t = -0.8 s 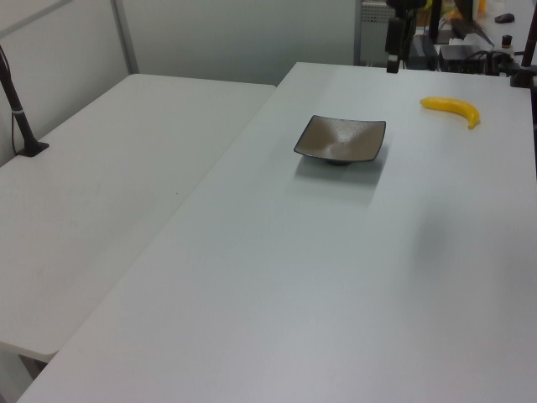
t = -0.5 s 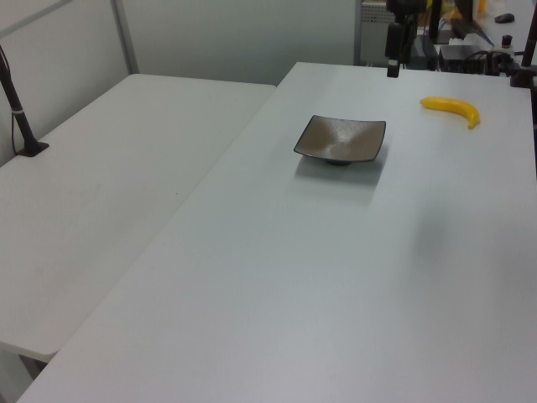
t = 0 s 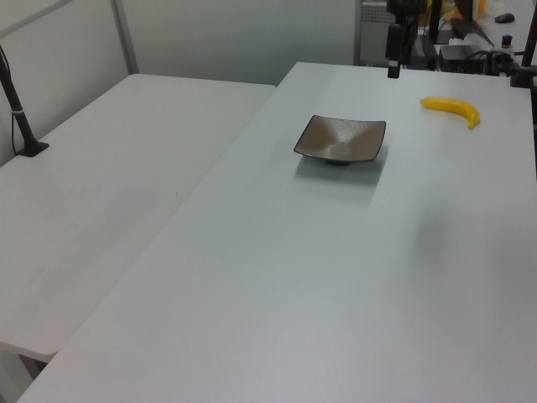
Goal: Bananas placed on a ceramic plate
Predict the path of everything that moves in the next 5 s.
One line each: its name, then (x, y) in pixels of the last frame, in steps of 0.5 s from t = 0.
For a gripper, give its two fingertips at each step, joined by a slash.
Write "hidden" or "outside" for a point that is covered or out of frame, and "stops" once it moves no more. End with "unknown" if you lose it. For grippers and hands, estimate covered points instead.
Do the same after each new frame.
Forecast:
gripper: (404, 65)/(393, 78) (406, 62)/(395, 74) (424, 43)/(411, 54) (455, 30)/(439, 39) (461, 46)/(443, 56) (465, 67)/(450, 79) (458, 90)/(444, 102) (458, 101)/(444, 113) (460, 102)/(448, 114) (456, 108)/(452, 113) (454, 101)/(450, 105)

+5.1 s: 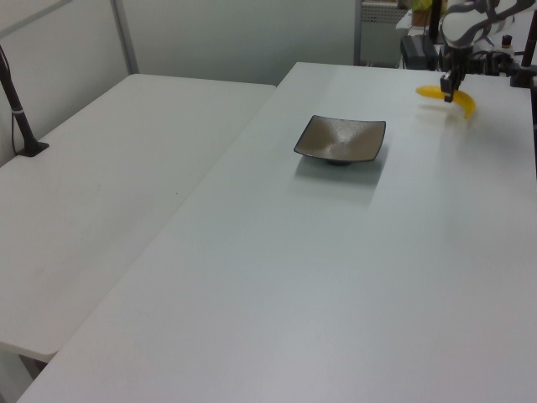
yellow banana: (448, 97) (432, 65) (405, 54) (379, 67) (348, 97) (336, 122) (336, 133) stops
gripper: (453, 97)/(449, 101) (434, 65)/(430, 69) (408, 55)/(404, 58) (384, 72)/(378, 75) (354, 101)/(346, 104) (343, 125)/(335, 128) (344, 135)/(336, 138) (350, 123)/(329, 131) (386, 63)/(364, 69) (424, 26)/(405, 33) (414, 58)/(402, 70)

